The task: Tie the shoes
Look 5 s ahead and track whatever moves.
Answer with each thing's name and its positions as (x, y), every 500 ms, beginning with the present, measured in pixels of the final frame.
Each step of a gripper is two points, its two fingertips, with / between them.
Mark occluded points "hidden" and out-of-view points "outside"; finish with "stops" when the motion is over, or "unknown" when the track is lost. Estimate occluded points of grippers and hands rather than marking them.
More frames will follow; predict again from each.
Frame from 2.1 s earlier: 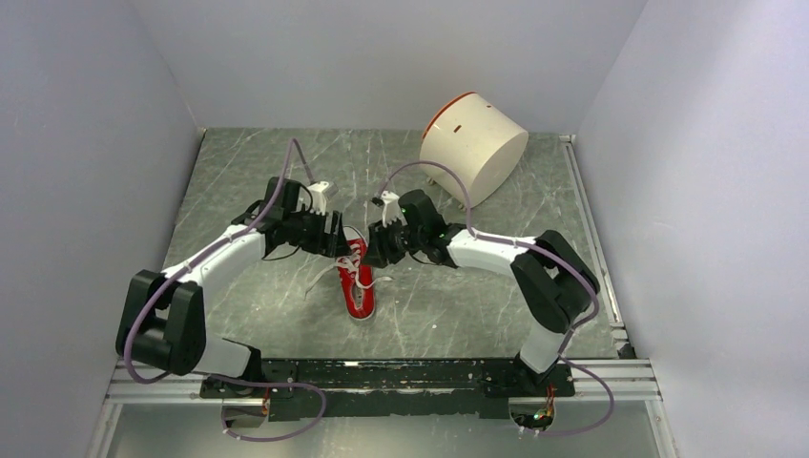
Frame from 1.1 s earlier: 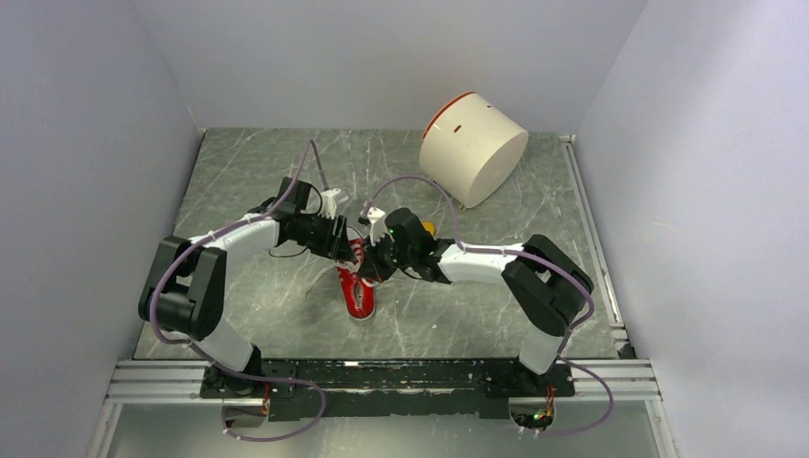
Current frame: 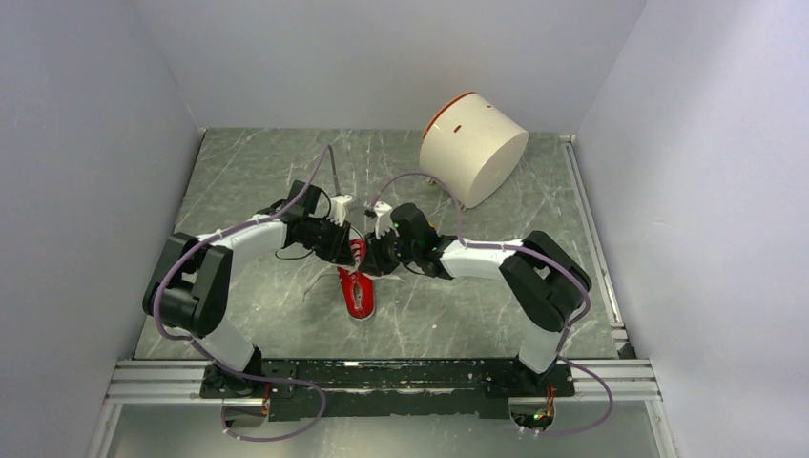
robot's right gripper: (360, 268)/(363, 265) (359, 251)/(362, 249) (356, 255)/(358, 253) (359, 262)/(364, 257) (356, 265)/(359, 261) (355, 262)/(355, 262) (355, 262)/(355, 262) (358, 263)/(362, 259) (357, 242)/(359, 240) (354, 258)/(355, 257) (353, 264)/(355, 262)

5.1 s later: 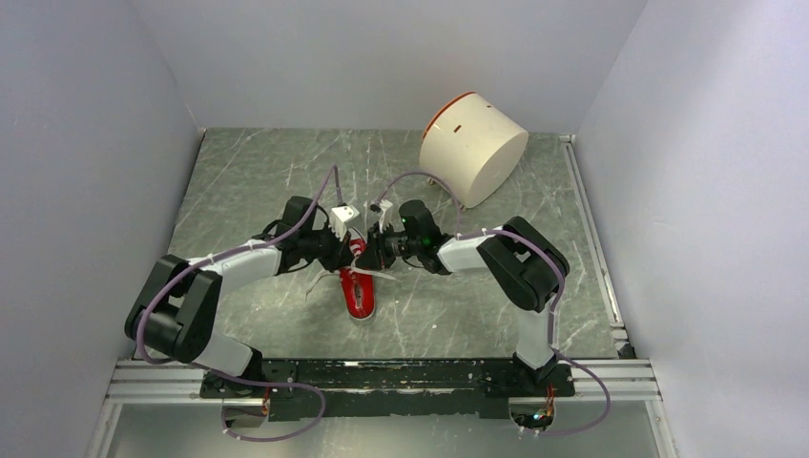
robot's left gripper: (357, 262)/(357, 262) (359, 264)/(359, 264) (358, 264)/(358, 264) (357, 264)/(359, 267) (344, 256)/(351, 267) (342, 249)/(353, 261) (352, 256)/(353, 256) (342, 277)/(342, 277) (332, 282)/(332, 282) (323, 288)/(323, 288) (324, 289)/(324, 289)
robot's right gripper: (354, 264)/(356, 262) (355, 264)/(361, 259) (353, 265)/(356, 261) (359, 267)/(359, 267) (362, 262)/(362, 262) (362, 262)/(362, 262) (361, 260)/(361, 260) (370, 260)/(370, 260) (378, 260)/(378, 260) (379, 261)/(379, 261) (385, 258)/(385, 258)

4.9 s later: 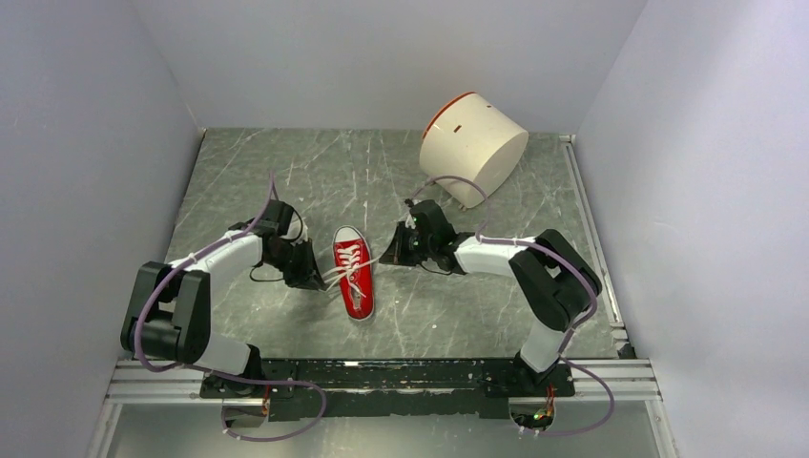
red sneaker with white laces: (355, 273) (348, 275) (329, 279) (353, 276) (353, 276) (353, 276) (353, 276) (354, 281) stops
robot's right gripper: (383, 259)/(383, 259) (406, 249)/(406, 249) (398, 250)/(403, 251) (385, 243)/(411, 243) (346, 249)/(364, 245) (338, 255)/(352, 251) (342, 253)/(345, 252) (356, 248)/(356, 248) (367, 249)/(367, 249) (368, 249)/(368, 249) (364, 248)/(376, 245)

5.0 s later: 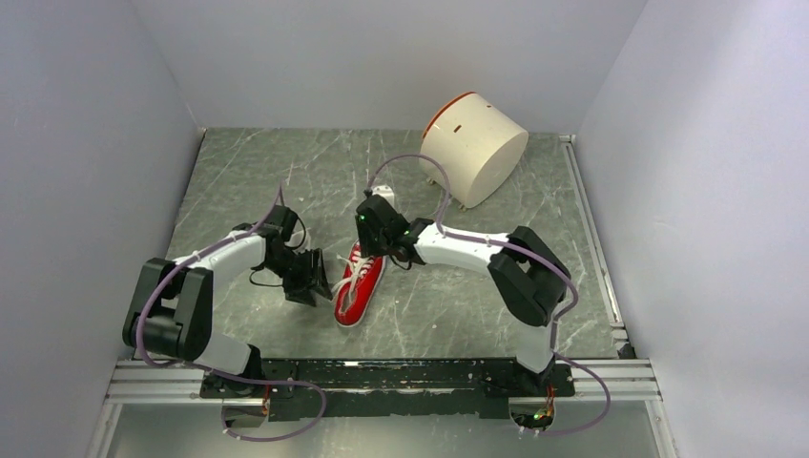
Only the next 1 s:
robot's left gripper: (317, 303)/(332, 297) (290, 233)/(316, 229) (246, 117)/(286, 124)
robot's right gripper: (363, 247)/(379, 243) (398, 214)/(437, 210) (484, 152)/(531, 158)

